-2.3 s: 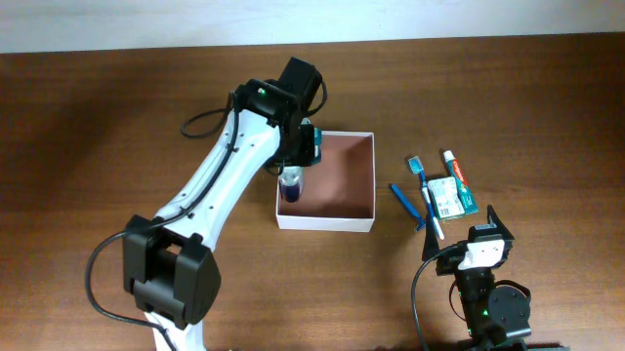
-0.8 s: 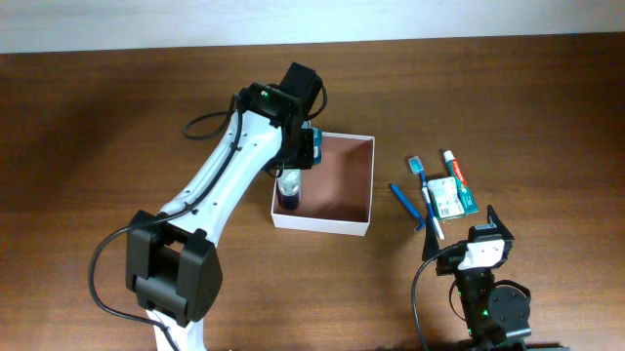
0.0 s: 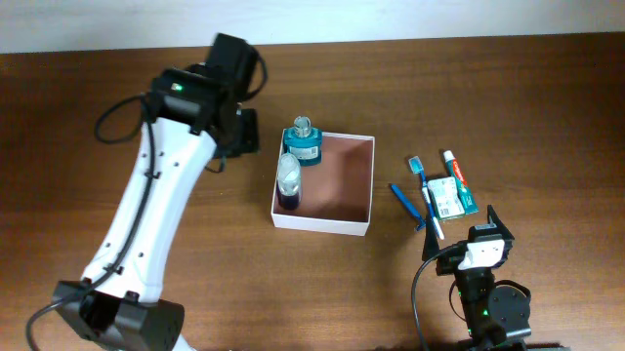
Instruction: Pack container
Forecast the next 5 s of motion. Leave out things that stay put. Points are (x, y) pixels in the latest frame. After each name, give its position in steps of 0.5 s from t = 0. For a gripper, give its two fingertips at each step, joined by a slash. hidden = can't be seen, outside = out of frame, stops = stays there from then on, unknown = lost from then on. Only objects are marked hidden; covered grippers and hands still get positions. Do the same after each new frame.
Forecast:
robot's left gripper: (233, 147)/(233, 147) (235, 173)/(235, 173) (253, 203)/(253, 203) (273, 198)/(273, 198) (276, 209)/(276, 209) (279, 210)/(279, 210) (282, 210)/(282, 210) (238, 202)/(246, 196) (222, 212)/(248, 194) (214, 215)/(244, 198) (206, 219)/(239, 202)

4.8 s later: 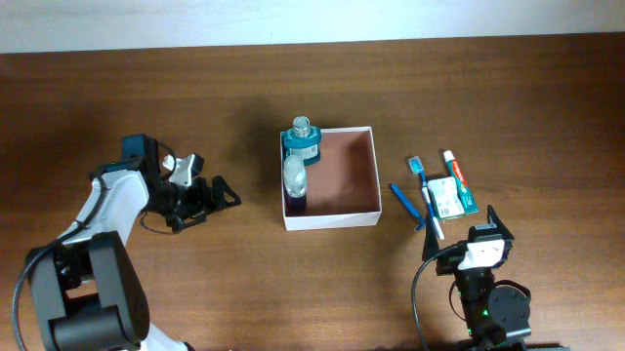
robot's right gripper: (430, 216)/(482, 209) (426, 217)/(478, 208) (435, 225)/(490, 208) (429, 211)/(482, 197) (422, 211)/(459, 200) (433, 194)/(470, 190) (437, 182)/(469, 180) (430, 191)/(459, 189) (429, 197)/(457, 194) (428, 194)/(456, 192) (431, 200)/(451, 198)

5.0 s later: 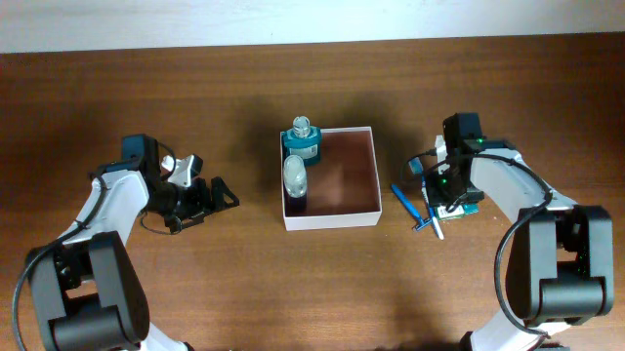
green and white soap packet: (446, 199) (446, 198) (445, 197) (444, 197) (444, 197) (443, 191) (439, 175) (401, 167) (358, 164) (348, 169) (346, 171)
robot's right gripper: (431, 200)/(451, 198) (439, 197)/(446, 197) (439, 193)/(450, 193) (433, 194)/(451, 193) (424, 202)/(452, 201) (434, 207)/(447, 207) (428, 174)/(432, 174) (395, 165)/(398, 165) (344, 165)/(347, 164) (335, 171)/(339, 170) (335, 171)/(338, 170)

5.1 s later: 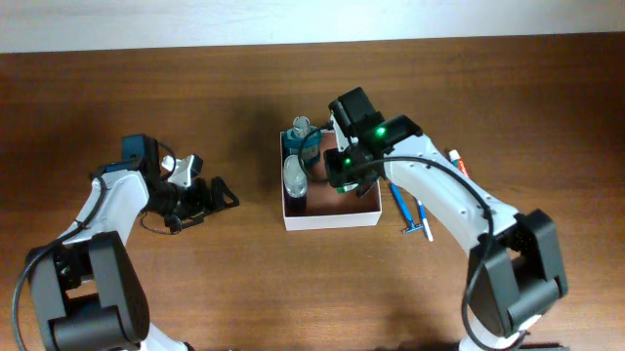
green and white soap packet: (346, 172) (344, 177) (332, 181) (325, 182) stops
robot's right gripper: (335, 174)/(338, 173) (335, 180)/(341, 179) (329, 181)/(345, 179) (330, 170)/(348, 167) (422, 155)/(445, 155) (458, 174)/(484, 177) (453, 177)/(484, 176) (447, 166)/(481, 162) (440, 174)/(471, 168) (443, 173)/(464, 170) (433, 173)/(454, 174)

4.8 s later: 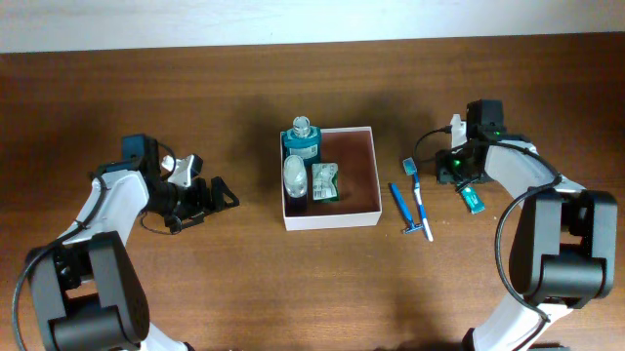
toothpaste tube: (463, 184) (460, 185) (456, 185) (454, 185) (452, 184) (453, 184) (452, 183) (452, 183) (453, 183) (455, 177) (447, 154)
robot's right gripper: (435, 173)/(456, 173) (442, 176)/(464, 177) (438, 183)/(459, 185) (434, 181)/(460, 186) (445, 177)/(471, 180) (442, 172)/(468, 172) (431, 169)/(456, 168) (443, 170)/(455, 169) (449, 169)/(450, 169) (452, 169)/(452, 169) (441, 135)/(441, 135)

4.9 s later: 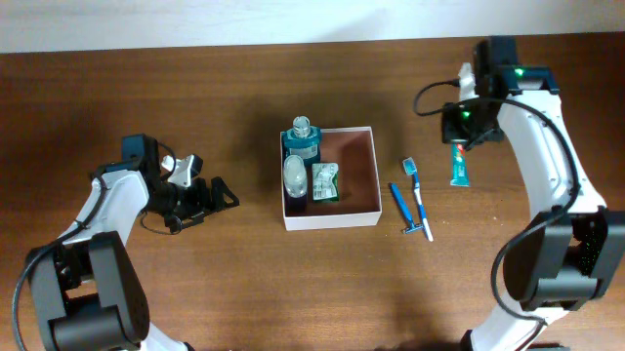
toothpaste tube: (458, 153) (405, 160) (370, 166) (362, 168) (357, 170) (355, 173) (351, 173) (350, 173) (349, 175) stops
robot's right gripper: (450, 137)/(451, 137) (396, 142)/(397, 142) (358, 147)/(359, 147) (352, 149)/(352, 149) (348, 154)/(348, 154) (347, 156)/(348, 156) (343, 155)/(343, 155) (341, 156)/(341, 156) (341, 160)/(341, 160) (338, 162)/(345, 162) (373, 146)/(381, 146)

